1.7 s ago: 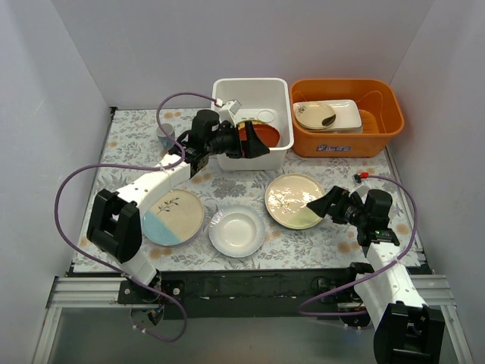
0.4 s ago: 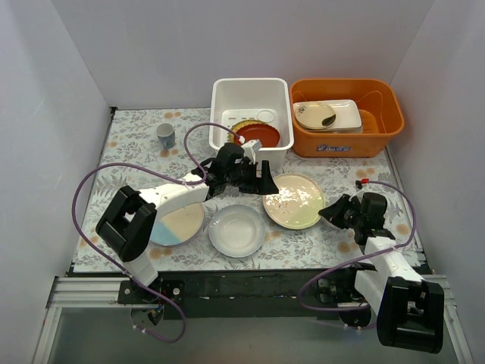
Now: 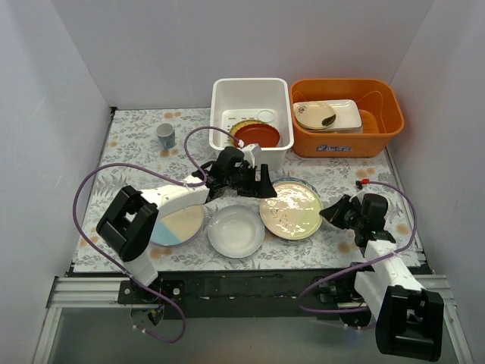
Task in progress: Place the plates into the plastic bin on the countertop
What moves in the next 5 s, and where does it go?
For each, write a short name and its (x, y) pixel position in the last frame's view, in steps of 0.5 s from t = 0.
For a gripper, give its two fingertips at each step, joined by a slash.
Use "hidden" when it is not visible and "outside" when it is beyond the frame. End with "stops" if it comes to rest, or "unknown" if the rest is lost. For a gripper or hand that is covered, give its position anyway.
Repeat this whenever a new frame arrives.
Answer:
robot's left gripper: (260, 193)/(276, 194) (257, 201)/(273, 202) (262, 209)/(276, 210) (265, 210)/(278, 210) (269, 209)/(281, 207) (275, 200)/(285, 199) (276, 206)/(286, 205) (283, 210)/(287, 209) (286, 208)/(288, 207) stops

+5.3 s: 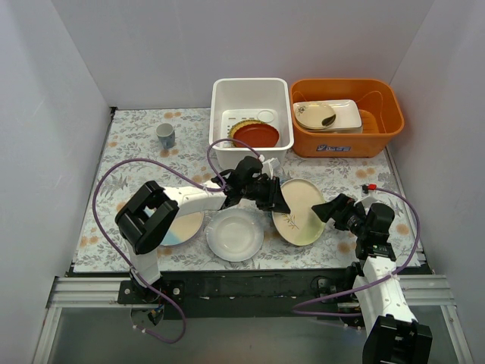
cream and green plate with twig motif: (299, 212) (296, 209) (290, 199) (278, 185) (270, 168) (266, 148) (265, 131) (263, 116) (258, 110) (253, 108) (249, 107)
robot's left gripper: (287, 210)/(290, 210) (286, 208)/(288, 208) (280, 199)/(282, 199) (268, 185)/(271, 185) (260, 168)/(262, 168) (254, 153)/(257, 153) (253, 129)/(254, 128) (250, 118)/(251, 117) (244, 109)/(245, 107) (240, 103)/(241, 101) (238, 110)/(240, 108)

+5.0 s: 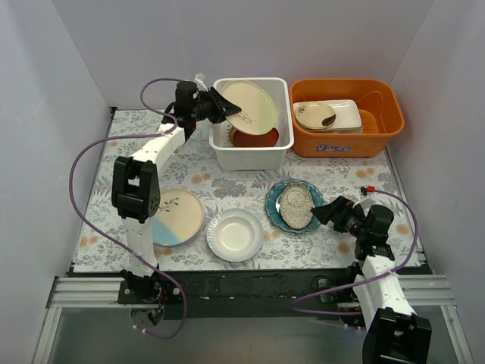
cream and green plate with twig motif: (249, 107) (249, 111) (259, 112) (262, 117) (262, 120) (262, 121) (259, 130) (256, 131) (253, 132) stops
robot's left gripper: (238, 110)/(240, 108) (240, 113)/(242, 111) (249, 114)/(252, 112) (253, 120)/(256, 119) (255, 121)/(258, 120) (255, 122)/(259, 121) (243, 130)/(263, 125) (234, 137)/(257, 132) (230, 134)/(254, 129) (227, 136)/(252, 131) (223, 121)/(249, 115)

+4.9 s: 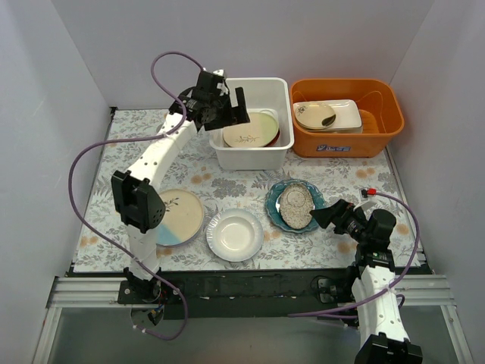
robot's left gripper: (223, 126)/(249, 120) (233, 124)/(258, 118) (250, 159)/(273, 157) (263, 184)/(283, 184) (271, 202)/(287, 202) (275, 212)/(288, 211) (281, 215)/(290, 213) (287, 215)/(291, 213) (287, 213)/(288, 213) (286, 212)/(287, 212) (283, 212)/(285, 211)

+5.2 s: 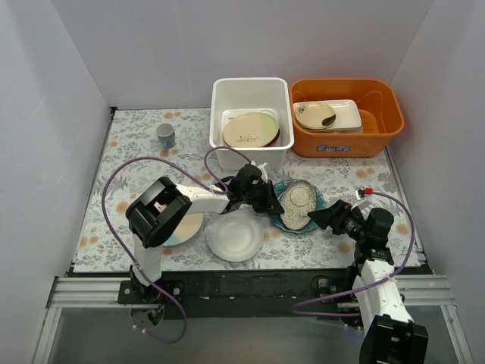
small speckled oval plate: (298, 205) (295, 206) (293, 205) (293, 199) (291, 191) (285, 176) (279, 161) (278, 145) (275, 134) (273, 126) (265, 117)
robot's left gripper: (282, 211)/(284, 211) (279, 211)/(280, 211) (276, 210)/(278, 210) (275, 208)/(276, 207) (275, 196)/(277, 196) (269, 183)/(271, 183) (262, 169)/(264, 168) (261, 150)/(263, 150) (257, 144)/(259, 144) (256, 135)/(258, 135) (248, 125)/(250, 125)

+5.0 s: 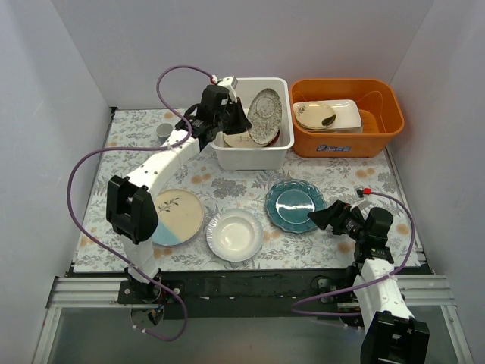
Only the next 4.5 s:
small speckled oval plate: (264, 116) (259, 113) (256, 114) (255, 117) (255, 120) (255, 124) (253, 126) (247, 129) (242, 129) (242, 129)
robot's left gripper: (248, 125)/(250, 124) (244, 120)/(245, 120) (240, 122)/(242, 122) (239, 121)/(240, 121) (240, 128)/(242, 127) (241, 130)/(243, 130) (242, 131)/(244, 131) (238, 135)/(247, 134) (233, 135)/(254, 132) (235, 127)/(257, 124)

